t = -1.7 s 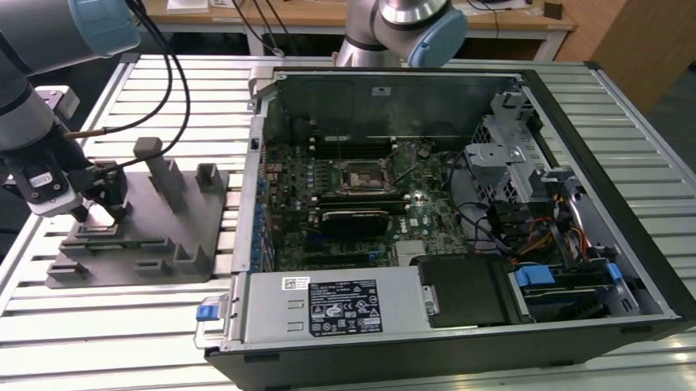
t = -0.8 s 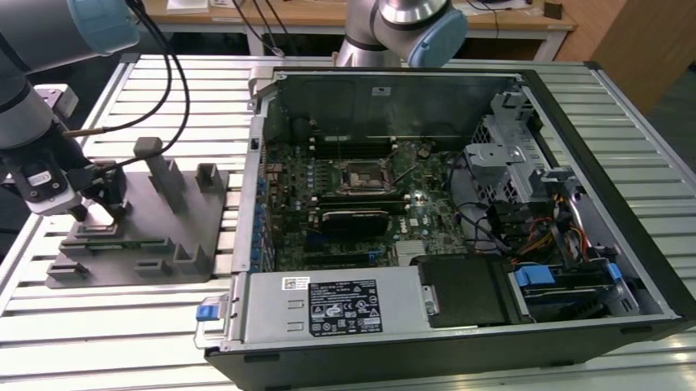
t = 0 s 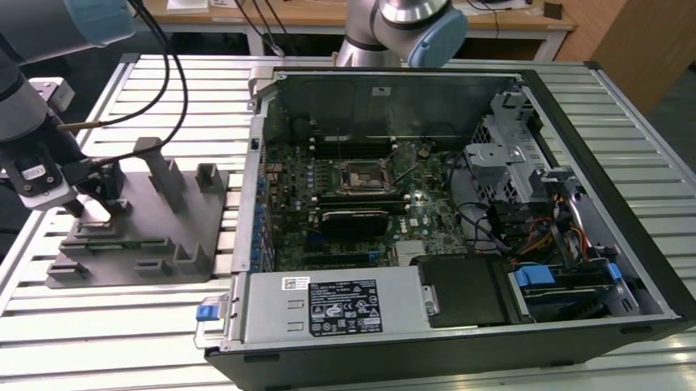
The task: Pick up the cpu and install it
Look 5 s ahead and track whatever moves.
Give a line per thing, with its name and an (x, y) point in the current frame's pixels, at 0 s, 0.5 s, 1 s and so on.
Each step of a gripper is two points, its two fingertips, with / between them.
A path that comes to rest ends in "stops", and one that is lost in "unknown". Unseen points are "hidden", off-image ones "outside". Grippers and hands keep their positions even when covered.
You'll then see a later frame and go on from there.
silver square CPU: (98, 212) (96, 209) (94, 206) (91, 204) (89, 201) (86, 197) (83, 193) (81, 189) (76, 184) (72, 177) (65, 171)
gripper: (120, 231)/(90, 233) (118, 228)/(87, 231) (116, 227)/(86, 229) (116, 224)/(85, 226) (113, 220)/(82, 223) (110, 217)/(79, 219) (108, 214)/(76, 216) (105, 210)/(73, 212) (102, 205)/(70, 207) (97, 199)/(64, 201) (92, 192)/(58, 194)

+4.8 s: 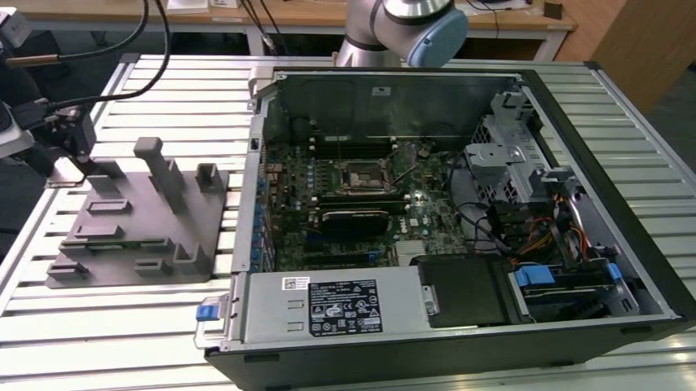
silver square CPU: (66, 172) (63, 170) (59, 168) (54, 165) (48, 157) (41, 150) (35, 143) (26, 131) (18, 121) (12, 112) (19, 110)
gripper: (94, 194)/(60, 197) (91, 191)/(57, 193) (89, 194)/(54, 196) (85, 189)/(50, 191) (79, 183)/(43, 185) (73, 175)/(36, 178) (67, 168)/(30, 170) (61, 159)/(22, 161) (53, 149)/(13, 151) (46, 141)/(5, 143) (49, 139)/(8, 141)

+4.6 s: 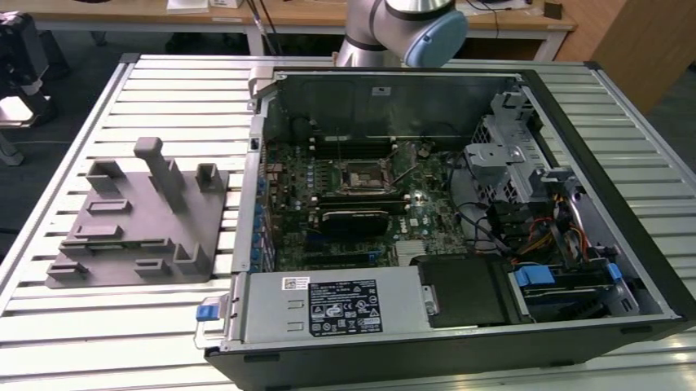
silver square CPU: (11, 111) (21, 110) (30, 110) (40, 109) (50, 109) (64, 109) (77, 109) (90, 109) (103, 109) (116, 108) (130, 108)
gripper: (46, 140)/(5, 142) (51, 139)/(10, 141) (61, 138)/(20, 140) (71, 137)/(31, 140) (82, 137)/(42, 139) (94, 136)/(53, 139) (106, 136)/(65, 138) (121, 135)/(81, 138) (132, 135)/(92, 137) (143, 134)/(104, 137) (156, 134)/(117, 136)

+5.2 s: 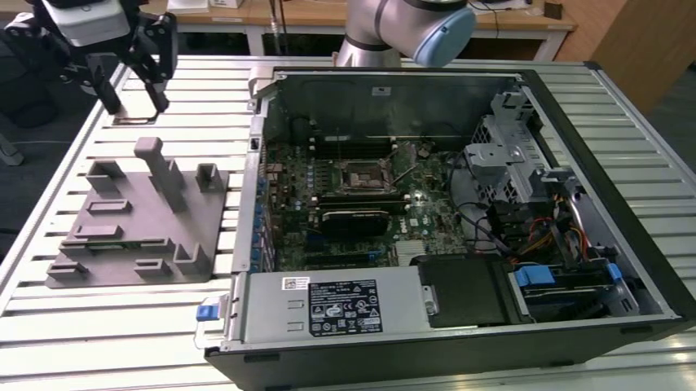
silver square CPU: (136, 108) (156, 108) (175, 108) (195, 108) (215, 108) (235, 108) (255, 108) (276, 108) (296, 108) (316, 108) (336, 108)
gripper: (162, 134)/(123, 136) (179, 133)/(140, 135) (198, 132)/(159, 135) (217, 132)/(179, 134) (237, 131)/(199, 133) (257, 130)/(219, 132) (276, 129)/(239, 131) (296, 129)/(258, 131) (315, 128)/(278, 130) (334, 127)/(297, 129) (352, 126)/(316, 128)

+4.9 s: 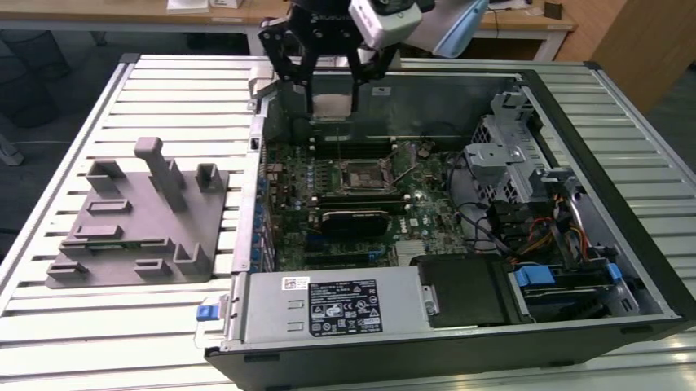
silver square CPU: (332, 108) (351, 108) (367, 108) (380, 109) (390, 109) (396, 110) stops
gripper: (348, 126)/(312, 128) (367, 126)/(331, 128) (384, 126)/(348, 128) (394, 126)/(359, 128) (406, 126)/(371, 128) (410, 126)/(374, 128) (411, 128)/(375, 129) (411, 130)/(375, 130) stops

